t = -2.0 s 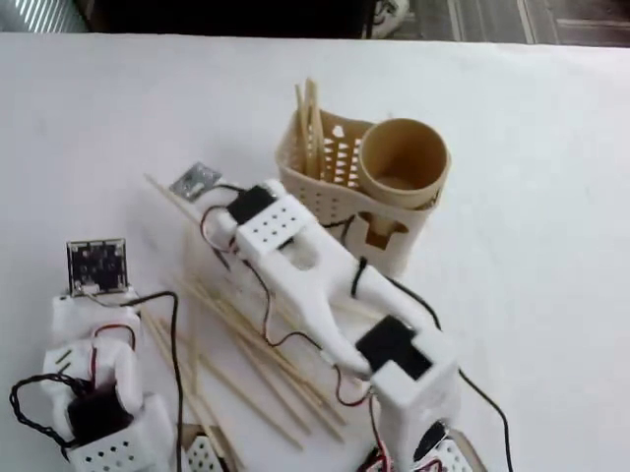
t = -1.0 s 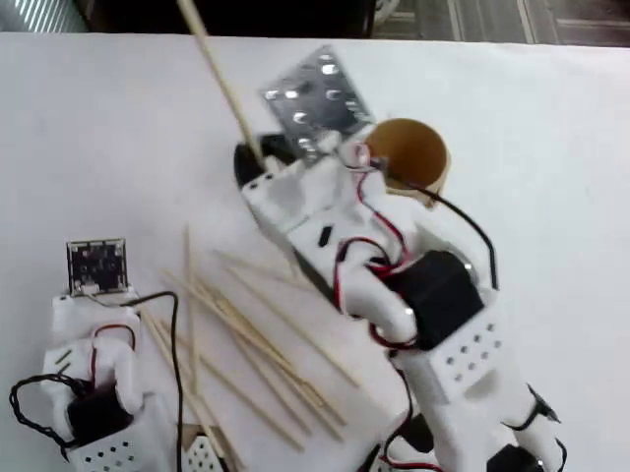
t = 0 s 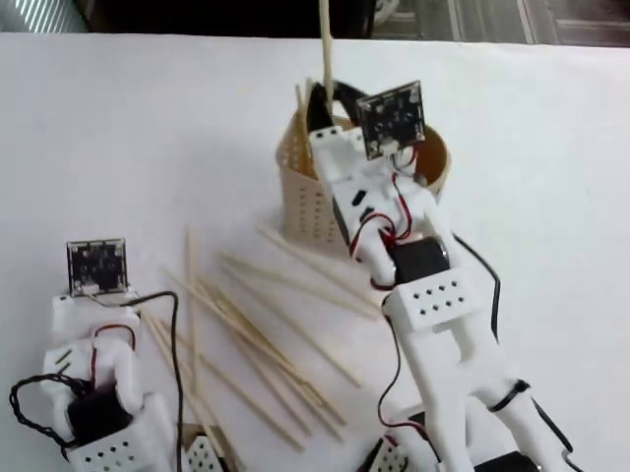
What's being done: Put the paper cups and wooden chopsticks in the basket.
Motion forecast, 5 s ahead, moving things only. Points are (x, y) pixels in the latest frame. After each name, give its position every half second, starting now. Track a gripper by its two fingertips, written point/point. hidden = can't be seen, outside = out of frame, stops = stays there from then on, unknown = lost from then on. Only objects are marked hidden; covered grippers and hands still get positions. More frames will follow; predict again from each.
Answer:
wooden chopstick: (328, 84) (321, 147) (323, 143) stops
wooden chopstick: (234, 324) (234, 324) (234, 324) (234, 324) (234, 324) (228, 324) (194, 321) (176, 304) (178, 251) (185, 138) (293, 84)
left gripper: (130, 320)/(118, 320) (130, 320)/(118, 320) (130, 320)/(118, 320) (136, 320)/(106, 315) (172, 298)/(134, 291) (188, 288)/(155, 284) (183, 280)/(166, 278) (183, 256)/(176, 256) (186, 202)/(178, 201) (190, 84)/(181, 83) (310, 8)/(299, 5)
right gripper: (319, 86)/(335, 85) (316, 123)/(349, 114) (316, 150)/(334, 150) (327, 260)/(341, 256) (371, 242)/(384, 240) (372, 236)/(386, 234) (372, 236)/(386, 234) (372, 236)/(386, 234) (372, 236)/(386, 234) (380, 233)/(393, 231) (393, 232)/(406, 230)

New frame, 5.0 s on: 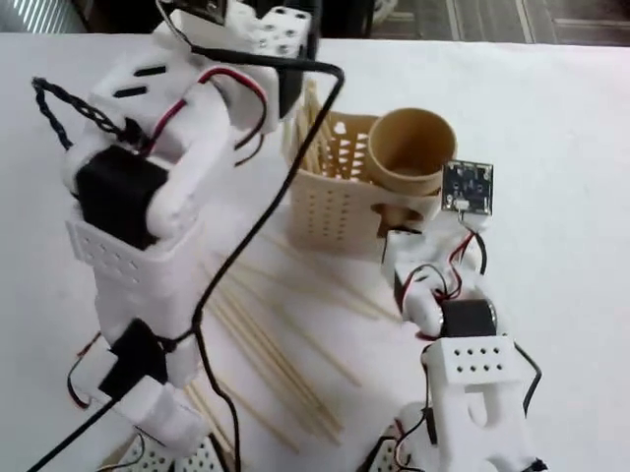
wooden chopstick: (293, 84) (315, 138) (314, 147) stops
wooden chopstick: (187, 300) (187, 300) (187, 300) (187, 300) (187, 300) (187, 300) (181, 279) (167, 241) (242, 143) (299, 88) (322, 120)
left gripper: (310, 8)/(299, 5) (374, 34)/(345, 25) (295, 44)/(264, 34) (197, 175)/(162, 169) (201, 224)/(169, 218) (202, 258)/(181, 254) (200, 239)/(191, 236) (200, 192)/(191, 189) (266, 73)/(256, 71) (319, 3)/(308, 0) (345, 17)/(323, 7)

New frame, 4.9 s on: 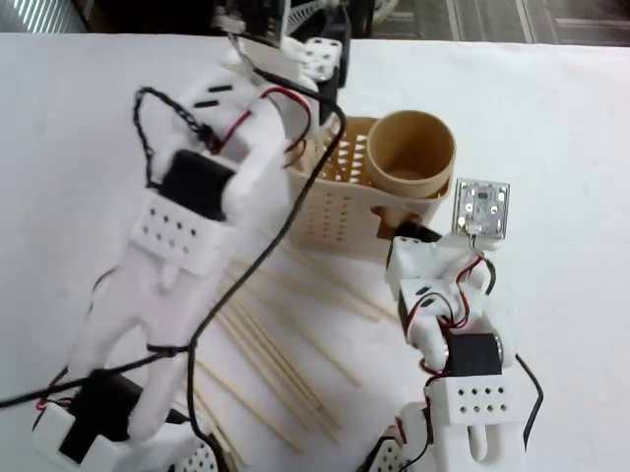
wooden chopstick: (321, 113) (327, 147) (327, 147) (327, 147) (327, 147) (327, 147) (327, 147) (327, 147) (327, 147) hidden (327, 147)
wooden chopstick: (280, 356) (280, 356) (280, 356) (280, 356) (280, 356) (277, 357) (278, 347) (283, 319) (288, 285) (320, 170) (363, 65)
wooden chopstick: (260, 336) (260, 336) (260, 336) (260, 336) (260, 336) (260, 338) (265, 332) (271, 306) (277, 271) (317, 155) (363, 52)
wooden chopstick: (276, 372) (276, 372) (276, 372) (276, 372) (276, 372) (276, 372) (282, 362) (289, 358) (295, 362) stops
left gripper: (345, 12)/(327, 2) (342, 39)/(307, 25) (186, 126)/(171, 122) (140, 188)/(125, 186) (102, 239)/(89, 239) stops
right gripper: (399, 229)/(411, 225) (399, 229)/(411, 225) (362, 244)/(377, 238) (297, 291)/(316, 276) (241, 331)/(265, 308) (238, 330)/(254, 314) (246, 319)/(255, 311) (258, 299)/(267, 292) (271, 273)/(280, 266) (308, 159)/(324, 155) (352, 45)/(373, 44)

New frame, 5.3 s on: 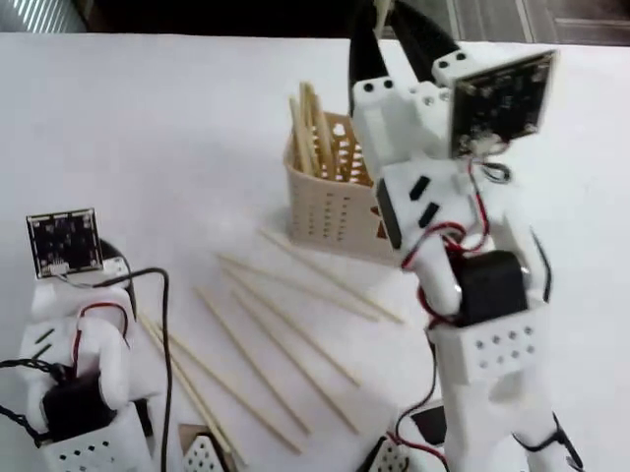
wooden chopstick: (379, 29) (350, 124) (337, 142) stops
wooden chopstick: (381, 20) (349, 122) (333, 143) stops
wooden chopstick: (295, 362) (295, 362) (295, 362) (295, 362) (295, 362) (296, 362) (296, 362) (293, 365) (286, 374) (283, 383) (281, 393)
wooden chopstick: (253, 359) (253, 359) (253, 359) (253, 359) (253, 359) (253, 359) (253, 359) (251, 362) (247, 370) (247, 374) (246, 379)
wooden chopstick: (291, 325) (291, 325) (291, 325) hidden hidden hidden hidden (251, 365) (204, 419) (199, 421) (195, 423)
wooden chopstick: (296, 286) (296, 286) (296, 286) hidden hidden hidden hidden (274, 329) (267, 350) (264, 351) (261, 352)
left gripper: (104, 242)/(91, 242) (104, 242)/(91, 242) (104, 242)/(91, 242) (90, 244)/(76, 245) (79, 245)/(65, 247) stops
right gripper: (369, 5)/(390, 3) (350, 72)/(382, 64) (317, 167)/(348, 154) (276, 249)/(303, 231) (251, 297)/(275, 275) (255, 295)/(270, 280) (256, 291)/(264, 284) (259, 276)/(268, 268) (260, 271)/(272, 262) (246, 320)/(260, 304) (231, 369)/(248, 346)

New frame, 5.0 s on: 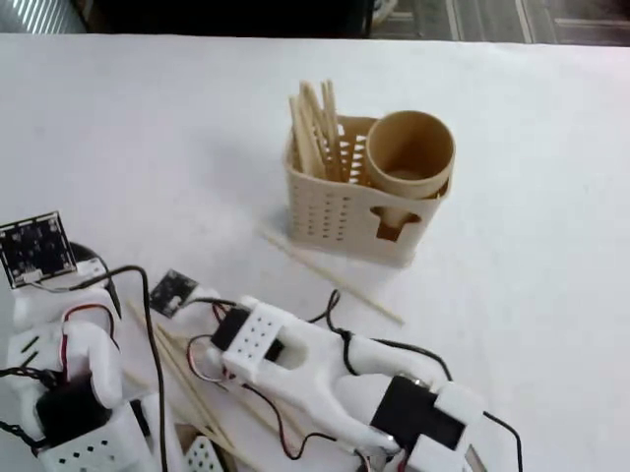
wooden chopstick: (281, 393) (286, 358) (294, 310) (297, 219) (291, 133) (368, 47) (345, 123) (341, 146) stops
wooden chopstick: (246, 379) (261, 342) (276, 294) (280, 197) (279, 98) (374, 28) (343, 90) (333, 144) stops
wooden chopstick: (261, 352) (283, 323) (308, 293) (308, 271) (283, 258) (283, 267) stops
left gripper: (79, 245)/(65, 247) (79, 245)/(65, 247) (79, 245)/(65, 247) (79, 245)/(65, 247) (79, 245)/(65, 247) (79, 245)/(65, 247) (79, 245)/(65, 247) (77, 237)/(63, 240) (103, 266)/(77, 270) (130, 295)/(91, 300) (157, 316)/(117, 318)
right gripper: (231, 369)/(248, 346) (251, 336)/(263, 322) (271, 294)/(280, 286) (277, 206)/(291, 198) (272, 111)/(292, 102) (354, 41)/(378, 45) (332, 88)/(365, 79) (314, 196)/(341, 189) (305, 261)/(328, 249) (296, 326)/(315, 310) (301, 322)/(319, 306)

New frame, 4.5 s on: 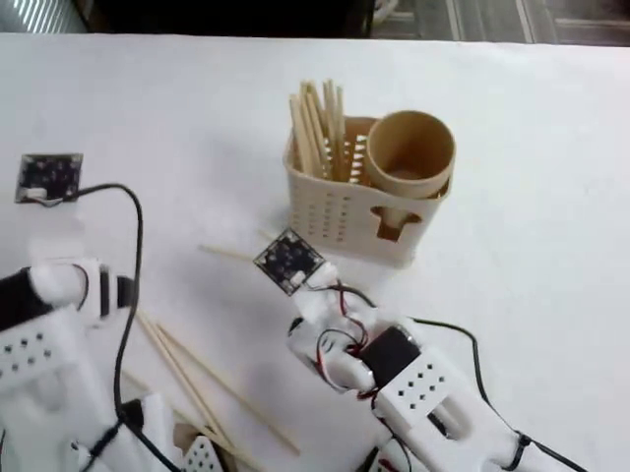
wooden chopstick: (229, 386) (229, 386) (229, 386) (222, 389) (215, 392) (211, 393) (211, 391) (210, 388) stops
wooden chopstick: (194, 391) (194, 391) (194, 391) (192, 385) (190, 379) (190, 376) (193, 378) (196, 377) stops
wooden chopstick: (180, 376) (180, 376) (180, 376) (174, 344) (167, 312) (164, 302) (165, 324) (169, 317) (158, 269) (158, 186) (202, 80)
left gripper: (130, 295)/(91, 300) (157, 316)/(117, 318) (185, 337)/(143, 336) (177, 304)/(148, 303) (169, 271)/(153, 270) (172, 269)/(155, 269) (192, 315)/(153, 315) (167, 300)/(159, 300) (159, 249)/(151, 249) (162, 164)/(153, 164) (209, 52)/(198, 51)
right gripper: (296, 326)/(315, 310) (301, 322)/(319, 306) (306, 317)/(324, 302) stops

